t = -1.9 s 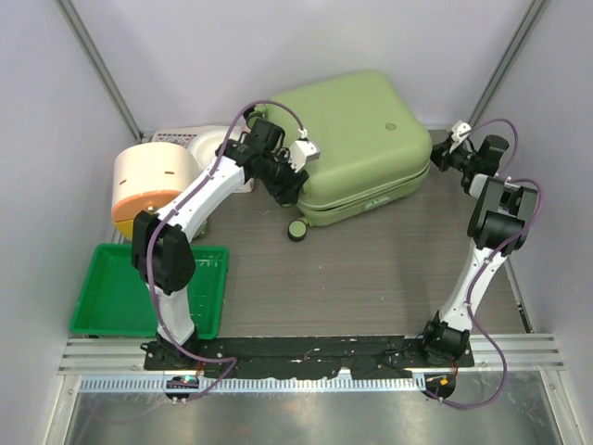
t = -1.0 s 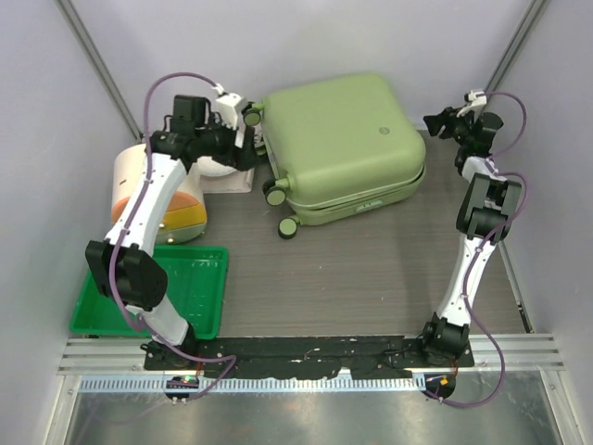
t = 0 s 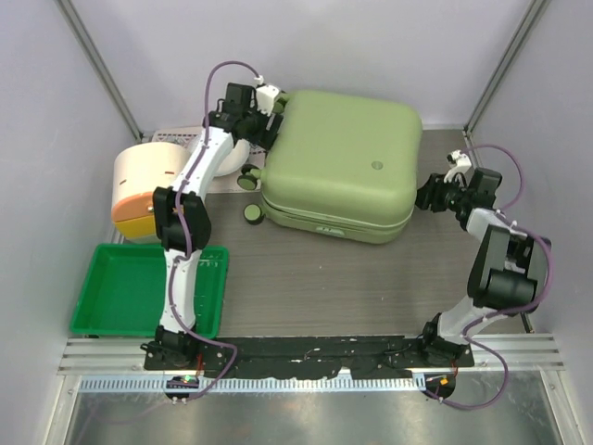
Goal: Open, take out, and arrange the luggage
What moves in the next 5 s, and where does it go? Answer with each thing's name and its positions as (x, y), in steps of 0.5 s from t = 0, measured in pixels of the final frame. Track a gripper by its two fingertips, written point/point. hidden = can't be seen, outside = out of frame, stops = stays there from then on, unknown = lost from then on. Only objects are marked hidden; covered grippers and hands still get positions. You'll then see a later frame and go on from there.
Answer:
green hard-shell suitcase: (338, 165) (340, 172) (341, 177) (341, 177) (341, 177) (343, 176) (347, 174) stops
robot's left gripper: (258, 132)/(278, 143) (270, 113)/(296, 126) (270, 137)/(292, 156) (282, 160)/(302, 179) (287, 164)/(306, 183) (292, 167)/(310, 186) (288, 159)/(308, 177) (286, 152)/(305, 168) (267, 152)/(287, 170) (264, 157)/(284, 173) (264, 157)/(283, 173)
robot's right gripper: (407, 196)/(417, 195) (398, 228)/(408, 222) (421, 231)/(432, 220) (403, 237)/(414, 226) (398, 228)/(408, 219) (400, 229)/(402, 228) (408, 222)/(408, 222) (423, 208)/(423, 208) (434, 208)/(434, 208) (433, 199)/(433, 199) (439, 176)/(439, 176)

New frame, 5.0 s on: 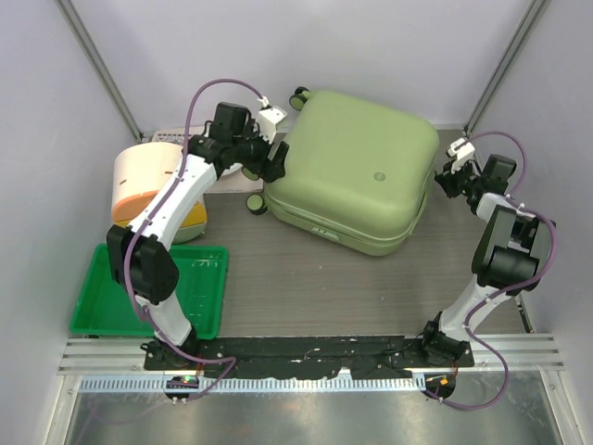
green hard-shell suitcase: (350, 172) (350, 172) (350, 172) (350, 172) (351, 171) (355, 166) (367, 163) (367, 163) (367, 163) (365, 163) (350, 164)
robot's left gripper: (264, 157)/(283, 173) (258, 158)/(278, 172) (251, 162)/(272, 176) (247, 174)/(268, 187) (231, 187)/(255, 190) (250, 159)/(271, 164) (260, 142)/(281, 154) (284, 186)/(298, 207) (301, 204)/(312, 228) (312, 210)/(321, 233) (322, 231)/(327, 258)
robot's right gripper: (438, 178)/(438, 178) (434, 170)/(437, 169) (439, 177)/(446, 179) (425, 183)/(428, 189) (426, 193)/(426, 193) (408, 223)/(412, 228) (447, 208)/(458, 209) (442, 202)/(453, 199) (439, 199)/(449, 196) (439, 197)/(439, 197) (410, 219)/(410, 219)

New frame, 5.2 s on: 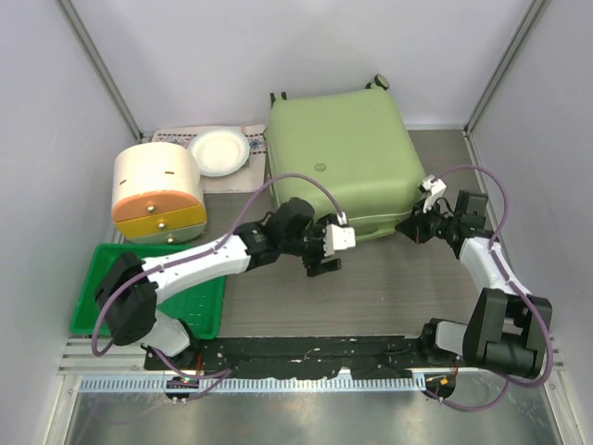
green hard-shell suitcase: (344, 165) (345, 169) (345, 169) (346, 170) (346, 171) (343, 172) (340, 172) (340, 172) (340, 172) (340, 172) (355, 173)
robot's left gripper: (335, 241)/(338, 269) (356, 240)/(357, 264) (360, 240)/(360, 253) (355, 245)/(355, 247) (353, 249)/(353, 250) (354, 252)/(354, 253) (351, 248)/(350, 263) (341, 215)/(350, 247) (255, 169)/(277, 168) (266, 160)/(287, 155) (278, 153)/(297, 150)
robot's right gripper: (398, 226)/(398, 225) (400, 230)/(400, 230) (401, 230)/(401, 230) (420, 224)/(420, 224) (421, 203)/(421, 203) (418, 198)/(418, 198) (418, 189)/(427, 185) (448, 154)/(466, 147) (392, 168)/(407, 159) (397, 142)/(415, 139) (406, 144)/(422, 146)

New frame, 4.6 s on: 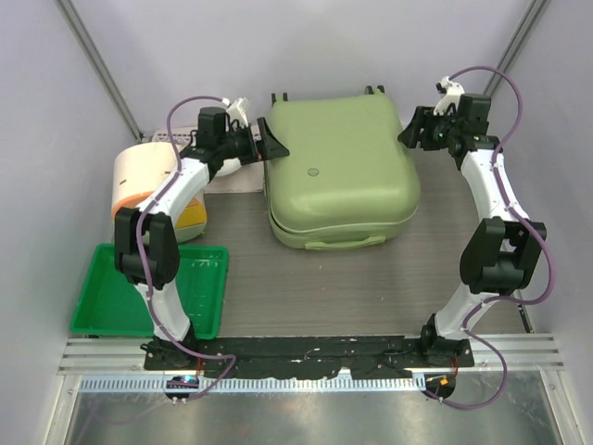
green hard-shell suitcase: (340, 172) (361, 173) (381, 175) (382, 175) (382, 175) (385, 175) (390, 173) stops
robot's left gripper: (270, 157)/(289, 152) (288, 153)/(307, 151) (309, 166)/(325, 161) (304, 178)/(304, 178) (308, 185)/(308, 185) (310, 186)/(310, 186) (317, 181)/(318, 181) (286, 187)/(308, 185) (294, 184)/(316, 182) (295, 184)/(318, 183) (309, 194)/(330, 188)
robot's right gripper: (399, 138)/(416, 138) (422, 151)/(437, 155) (449, 157)/(466, 160) (435, 153)/(452, 154) (432, 155)/(450, 155) (432, 160)/(449, 160) (433, 165)/(451, 165) (434, 165)/(453, 164) (435, 165)/(453, 165) (435, 165)/(454, 165) (431, 168)/(450, 164)

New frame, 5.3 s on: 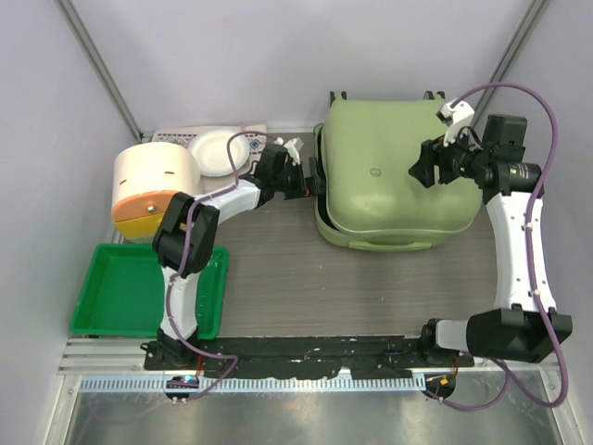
green hard-shell suitcase: (396, 173) (399, 171) (405, 163) (413, 158) (427, 154) (442, 148) (457, 143) (461, 142) stops
robot's left gripper: (310, 194)/(332, 190) (318, 177)/(343, 179) (344, 152)/(368, 154) (369, 130)/(391, 133) (366, 139)/(389, 141) (318, 176)/(346, 176) (312, 184)/(339, 186) (322, 186)/(331, 187) (315, 172)/(341, 182) (297, 144)/(323, 160) (290, 164)/(315, 179)
robot's right gripper: (411, 171)/(431, 160) (399, 182)/(417, 168) (393, 184)/(407, 167) (377, 197)/(385, 185) (397, 160)/(418, 145) (468, 132)/(496, 123) (518, 130)/(553, 124) (499, 139)/(533, 132) (440, 180)/(458, 170) (426, 182)/(435, 176) (419, 185)/(428, 177)

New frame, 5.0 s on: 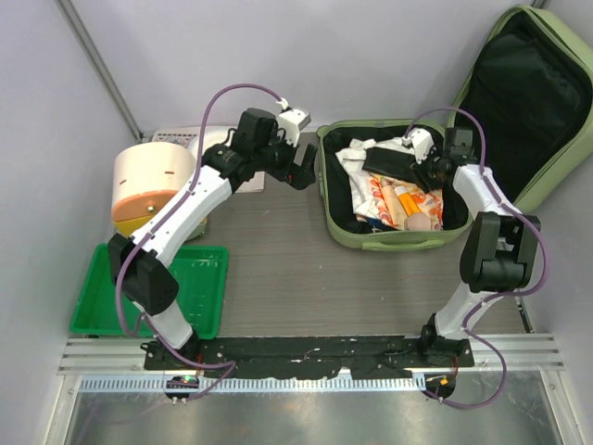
black roll-up pouch: (403, 167) (405, 163) (402, 130) (377, 115) (354, 117) (340, 127) (330, 137) (329, 138) (329, 140) (320, 171) (305, 222)
robot's left gripper: (290, 164)/(315, 179) (286, 162)/(312, 177) (271, 158)/(298, 163) (295, 165)/(315, 162) (325, 152)/(340, 146) (312, 141)/(322, 153) (316, 139)/(324, 154) (319, 141)/(325, 152) (321, 147)/(324, 153) (304, 152)/(304, 152) (280, 166)/(285, 178)
robot's right gripper: (419, 185)/(428, 177) (426, 179)/(426, 179) (422, 145)/(422, 145) (393, 130)/(393, 130) (374, 131)/(374, 131) (362, 139)/(362, 140) (350, 152)/(350, 152) (349, 152)/(349, 152) (347, 153)/(347, 153) (348, 158)/(357, 161) (358, 167)/(373, 170)

